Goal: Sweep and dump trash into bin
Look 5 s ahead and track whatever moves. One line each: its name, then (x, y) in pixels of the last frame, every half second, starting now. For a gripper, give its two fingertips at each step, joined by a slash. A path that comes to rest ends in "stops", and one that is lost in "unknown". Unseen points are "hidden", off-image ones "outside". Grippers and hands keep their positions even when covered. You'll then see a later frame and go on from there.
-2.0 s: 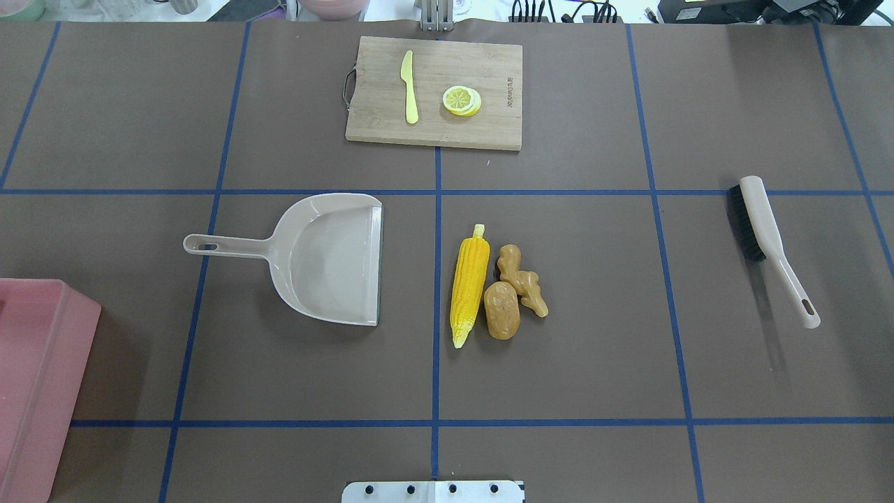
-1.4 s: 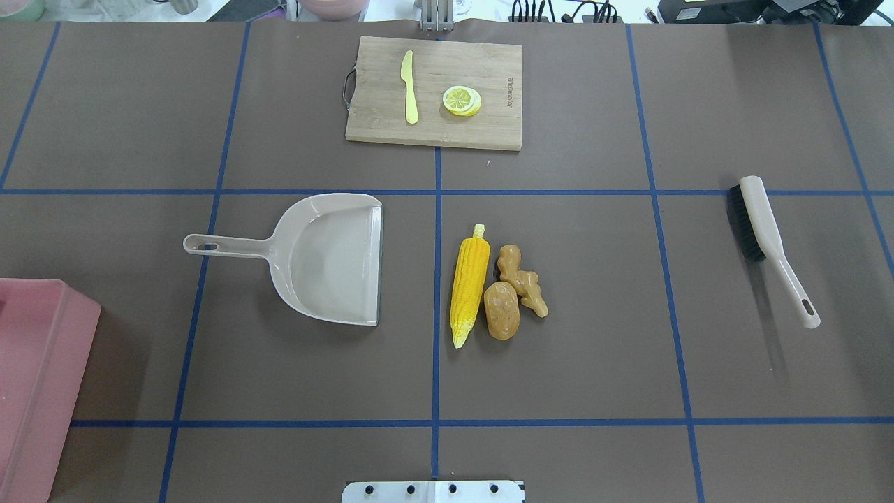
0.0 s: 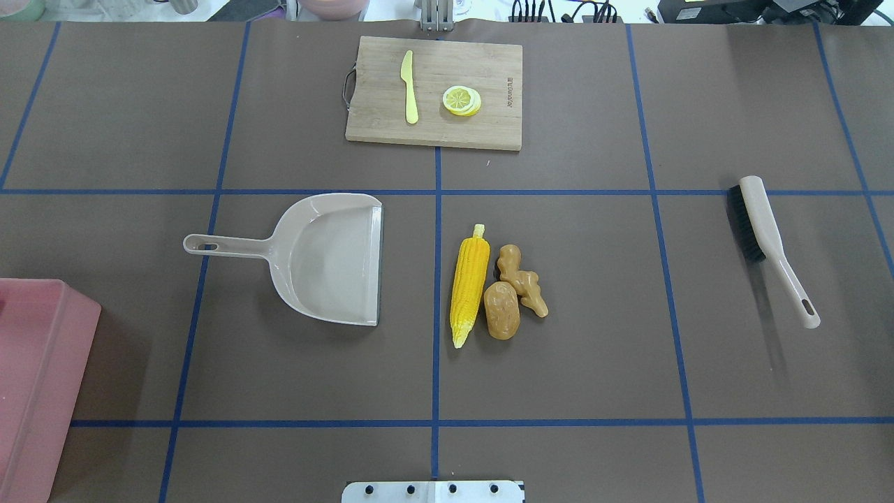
hand brush with black bristles: (767, 240) (767, 240) (767, 240) (767, 240) (767, 240) (767, 240) (774, 240) (771, 236) (773, 217) (785, 200) (798, 183)
robot's left gripper: outside outside outside outside outside/(3, 162) (101, 182)/(128, 232) (174, 184)/(180, 238) (216, 210)/(214, 262) (236, 235)/(232, 284) (243, 232)/(239, 280) (250, 239)/(248, 269)
robot's right gripper: outside (882, 231)/outside (792, 269)/(846, 271) (778, 289)/(832, 289) (780, 308)/(828, 307) (774, 311)/(819, 308) (780, 310)/(797, 309) (777, 308)/(792, 307) (779, 284)/(794, 283) (774, 261)/(789, 259) (792, 266)/(807, 264)

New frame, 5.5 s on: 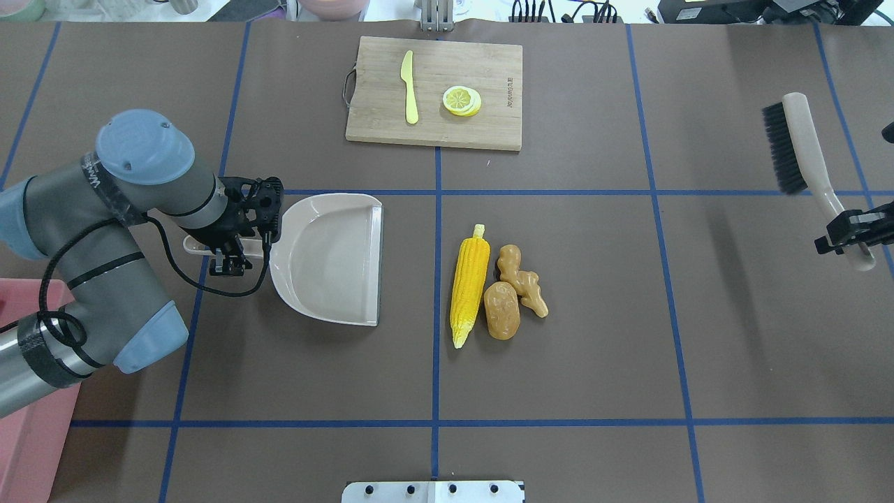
beige dustpan: (313, 257) (313, 257) (308, 254) (313, 243) (349, 248) (363, 268) (375, 276) (381, 278) stops
hand brush with black bristles: (809, 168) (786, 150) (737, 176) (678, 216) (606, 267) (608, 282) (599, 309) (584, 334) (564, 346) (544, 351) (522, 346)
brown potato: (501, 310) (501, 310) (501, 310) (501, 310) (501, 310) (501, 310) (501, 310) (501, 310) (498, 312) (493, 315) (481, 319)
ginger root: (522, 279) (522, 279) (522, 279) (522, 279) (522, 279) (522, 279) (522, 279) (522, 279) (518, 277) (512, 272) (499, 264)
robot's left gripper: (250, 238)/(247, 268) (249, 241)/(246, 271) (244, 248)/(242, 265) (246, 237)/(244, 255) (278, 238)/(277, 256) (295, 254)/(293, 272) (307, 266)/(305, 284) (317, 264)/(315, 281) stops
robot's right gripper: (817, 246)/(832, 246) (799, 231)/(811, 230) (745, 251)/(756, 255) (668, 299)/(681, 303) (605, 343)/(618, 344) (606, 356)/(619, 359) (597, 380)/(610, 384) (571, 405)/(584, 410) (552, 426)/(565, 430) (533, 430)/(546, 433) (506, 420)/(519, 424)

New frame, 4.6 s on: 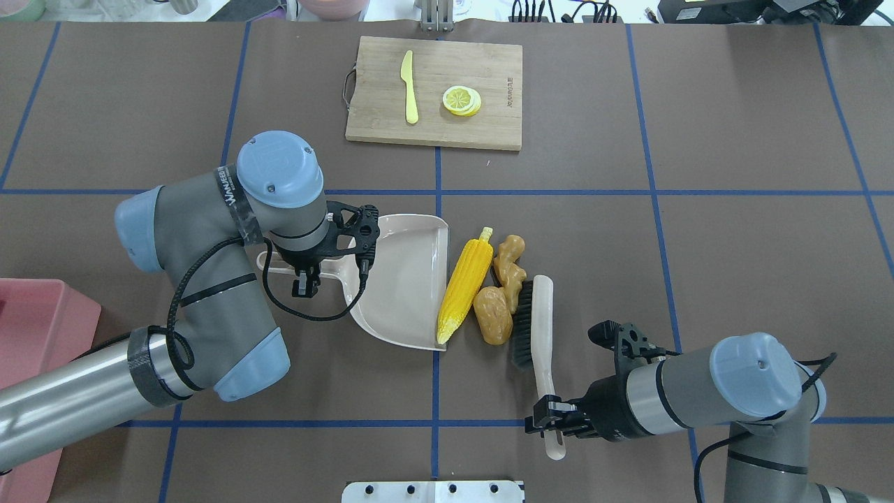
beige dustpan: (383, 278) (383, 278) (383, 278) (382, 278) (380, 278) (378, 277) (375, 277) (374, 276) (374, 274) (371, 269) (365, 260)
hand brush with black bristles: (538, 352) (513, 343) (477, 333) (448, 327) (431, 322) (471, 286) (519, 246) (533, 247) (533, 263) (525, 268) (508, 261)
yellow corn cob: (465, 285) (452, 279) (429, 267) (406, 255) (403, 253) (399, 252) (396, 252) (395, 250) (395, 248) (392, 243) (386, 234)
brown potato: (492, 316) (474, 319) (441, 313) (405, 304) (396, 303) (393, 302) (390, 301) (390, 299) (391, 297) (388, 292) (382, 284)
ginger root: (510, 271) (493, 260) (475, 249) (468, 243) (468, 242) (467, 242) (466, 242) (465, 241) (465, 241) (458, 237) (445, 231)
robot's left gripper: (317, 265)/(315, 283) (317, 266)/(314, 283) (316, 266)/(314, 283) (316, 265)/(313, 283) (314, 266)/(312, 283) (313, 266)/(311, 284) (309, 264)/(307, 281) (308, 263)/(306, 281) (307, 264)/(305, 281) (308, 264)/(306, 281) (300, 254)/(298, 271)
robot's right gripper: (526, 428)/(539, 431) (496, 417)/(509, 421) (455, 406)/(468, 410) (421, 400)/(436, 403) (404, 395)/(420, 399) (434, 357)/(449, 362) (499, 313)/(514, 318) (546, 320)/(559, 321) (544, 343)/(556, 342) (530, 338)/(542, 336) (516, 333)/(529, 332)

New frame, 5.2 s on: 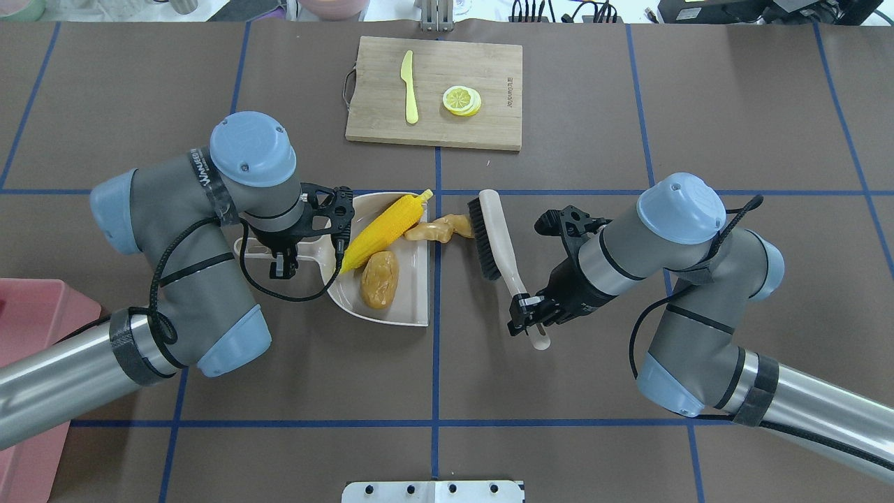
beige dustpan: (363, 257) (357, 259) (349, 261) (348, 260) (352, 257) (352, 257) (352, 257) (354, 255) (356, 253) (363, 247) (383, 227)
hand brush with black bristles: (501, 258) (499, 255) (504, 247) (505, 244) (483, 245) (457, 246) (439, 250) (432, 250) (448, 228) (494, 196) (586, 174)
yellow corn cob: (384, 231) (378, 233) (370, 236) (367, 235) (370, 232) (370, 232) (370, 232) (370, 231) (373, 229) (381, 221) (398, 201)
brown potato: (380, 281) (373, 282) (364, 284) (362, 283) (367, 281) (365, 289) (365, 289) (370, 289) (375, 287) (384, 281) (406, 263)
ginger root: (440, 229) (440, 231) (441, 233) (441, 233) (426, 232) (403, 242) (395, 246) (391, 249) (394, 248) (403, 239) (421, 217)
robot's left gripper: (295, 250)/(293, 267) (289, 251)/(287, 268) (277, 252)/(275, 269) (276, 250)/(274, 267) (281, 247)/(279, 264) (281, 247)/(279, 264) (282, 247)/(280, 263) (283, 246)/(281, 263) (284, 246)/(282, 263) (291, 243)/(289, 259) (310, 234)/(310, 251)
robot's right gripper: (510, 331)/(523, 330) (504, 328)/(517, 327) (510, 317)/(523, 317) (512, 314)/(525, 314) (487, 313)/(500, 313) (461, 316)/(474, 316) (438, 321)/(452, 321) (425, 323)/(440, 323) (433, 308)/(447, 309) (479, 261)/(493, 264) (577, 203)/(590, 208)

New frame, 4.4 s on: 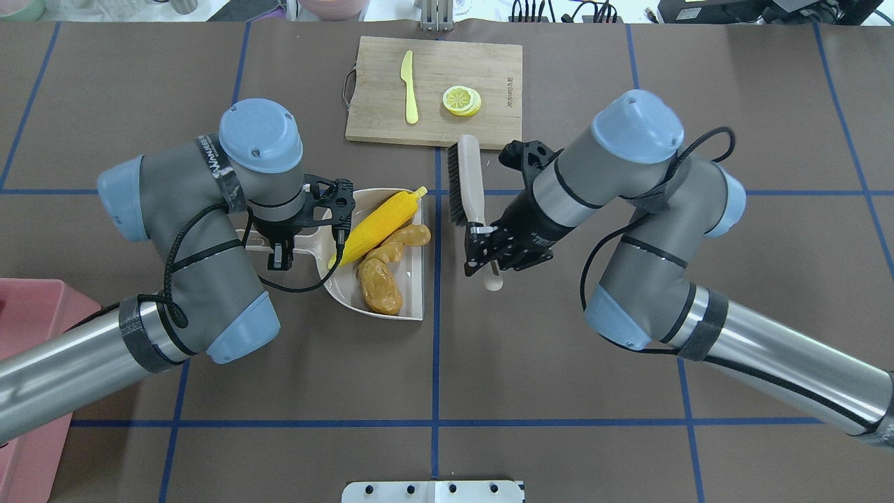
beige dustpan: (358, 251) (378, 232) (398, 213) (364, 176) (284, 125) (199, 146) (115, 204) (51, 238) (37, 242) (21, 254) (3, 292)
hand brush with black bristles: (471, 201) (563, 180) (655, 158) (708, 140) (729, 126) (775, 132) (831, 157) (868, 197) (876, 216) (883, 230) (880, 236)
yellow corn cob: (377, 226) (394, 206) (410, 187) (375, 146) (297, 89) (217, 108) (137, 167) (65, 202) (24, 192) (7, 165) hidden
brown potato: (379, 285) (401, 267) (423, 250) (392, 215) (316, 165) (233, 190) (150, 252) (81, 289) (38, 295) (17, 295) hidden
ginger root: (398, 245) (416, 222) (434, 200) (403, 159) (328, 101) (248, 122) (168, 183) (98, 219) (48, 223) (17, 218) hidden
robot's left gripper: (289, 243)/(287, 260) (303, 238)/(302, 255) (331, 225)/(333, 242) (308, 200)/(311, 218) (213, 140)/(217, 159) (120, 169)/(124, 191) (29, 234)/(31, 257) outside outside outside outside
robot's right gripper: (461, 276)/(475, 278) (552, 214)/(566, 219) (658, 206)/(671, 210) (714, 223)/(726, 227) (727, 205)/(739, 206) (792, 196)/(805, 191) (865, 227)/(881, 224) outside outside outside outside

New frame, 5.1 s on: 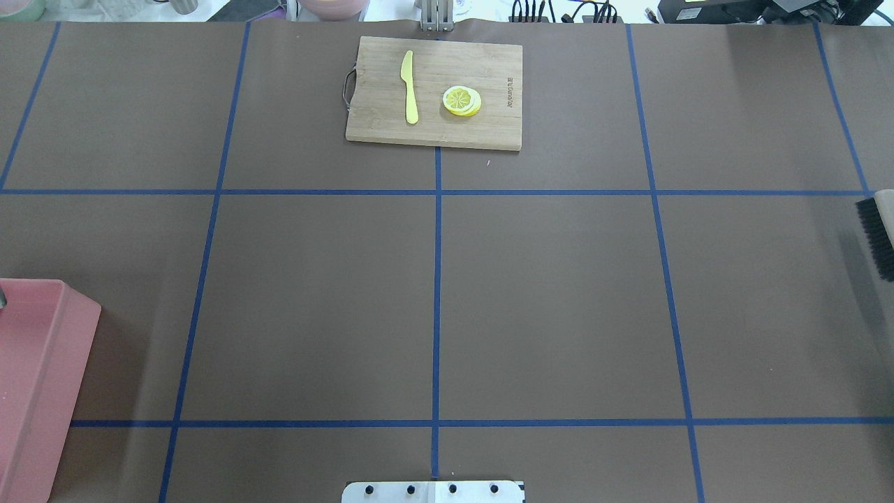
hand brush with black bristles: (879, 235) (868, 238) (857, 242) (852, 246) stops
yellow corn cob: hidden hidden hidden hidden hidden hidden hidden hidden (4, 347) (2, 461) (1, 474)
ginger root: hidden hidden hidden hidden hidden hidden hidden hidden (12, 365) (9, 412) (7, 425)
robot's right gripper: outside (888, 318)/outside (867, 316)/(882, 316) (851, 313)/(886, 312) (839, 305)/(890, 303) (842, 271)/outside (886, 244)/outside outside outside outside outside

